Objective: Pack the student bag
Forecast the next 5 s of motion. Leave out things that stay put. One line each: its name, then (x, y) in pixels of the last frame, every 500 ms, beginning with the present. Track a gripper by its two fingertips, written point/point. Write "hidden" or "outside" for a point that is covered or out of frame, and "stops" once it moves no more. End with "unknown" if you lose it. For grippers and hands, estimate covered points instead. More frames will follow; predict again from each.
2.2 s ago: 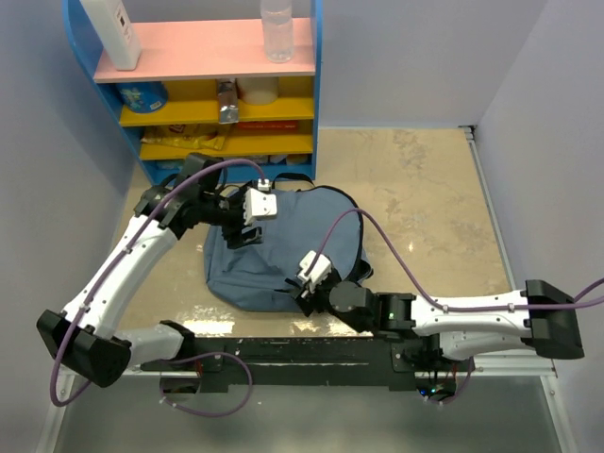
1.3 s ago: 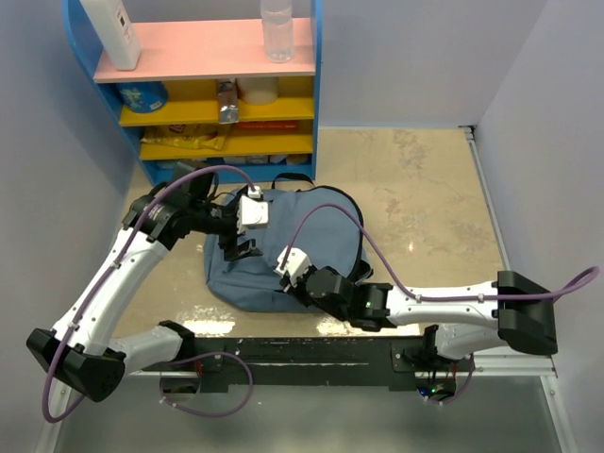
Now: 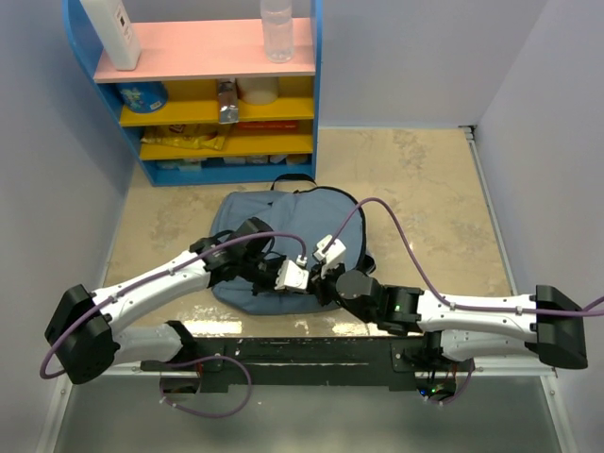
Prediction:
blue-grey backpack: (288, 250) (287, 249) (286, 248) (279, 246) (261, 243) (265, 243) (262, 245) (260, 246) (261, 248) (270, 258) (267, 259)
robot's left gripper: (287, 291)/(287, 291) (289, 290)/(289, 290) (287, 290)/(287, 290) (277, 290)/(277, 290) (239, 282)/(239, 282) (289, 233)/(281, 272) (323, 259)/(322, 295) (324, 259)/(326, 284) (323, 275)/(323, 278) (329, 306)/(329, 306) (319, 310)/(319, 310)
robot's right gripper: (304, 275)/(304, 275) (319, 266)/(319, 266) (334, 262)/(334, 262) (329, 250)/(329, 250) (334, 232)/(334, 232) (336, 238)/(336, 238) (333, 245)/(333, 245) (335, 250)/(335, 250) (339, 236)/(339, 236) (342, 222)/(342, 222) (345, 224)/(345, 224)

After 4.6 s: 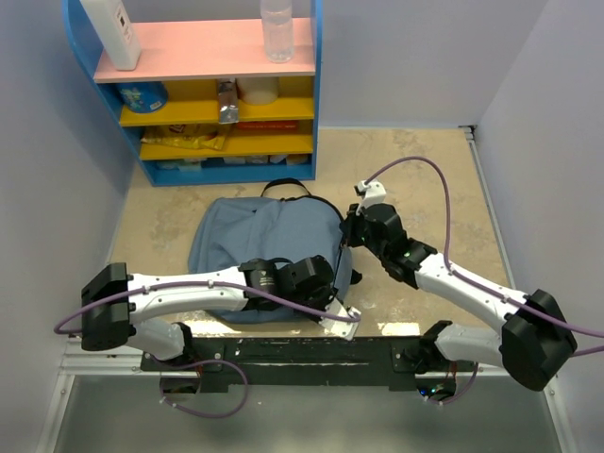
blue-grey backpack: (270, 259) (266, 259) (263, 259) (261, 259) (261, 258) (261, 257) (263, 260) (266, 266) (268, 272) (269, 275) (270, 279)
robot's left gripper: (328, 308)/(328, 308) (310, 312)/(310, 312) (283, 296)/(267, 311) (328, 285)/(318, 306) (324, 277)/(321, 297) (327, 286)/(327, 286) (331, 292)/(331, 292) (332, 312)/(332, 312) (320, 331)/(320, 331) (305, 336)/(305, 336) (284, 348)/(283, 349)
robot's right gripper: (343, 223)/(343, 223) (347, 227)/(347, 227) (349, 258)/(349, 258) (341, 262)/(341, 262) (337, 249)/(337, 249) (339, 249)/(339, 249) (343, 244)/(343, 244) (341, 242)/(341, 242) (351, 216)/(351, 216) (336, 210)/(336, 210) (352, 174)/(352, 174)

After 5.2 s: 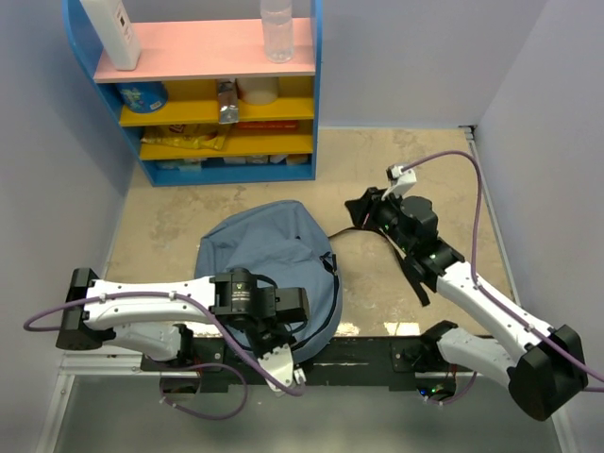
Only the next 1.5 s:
blue-grey backpack: (270, 280) (273, 264) (276, 258) (279, 257)
robot's left gripper: (272, 340)/(272, 340) (230, 306)/(230, 306) (246, 255)/(241, 263) (282, 234)/(275, 256)
robot's right gripper: (345, 202)/(358, 200) (337, 235)/(351, 232) (331, 247)/(345, 243) (336, 256)/(351, 254)

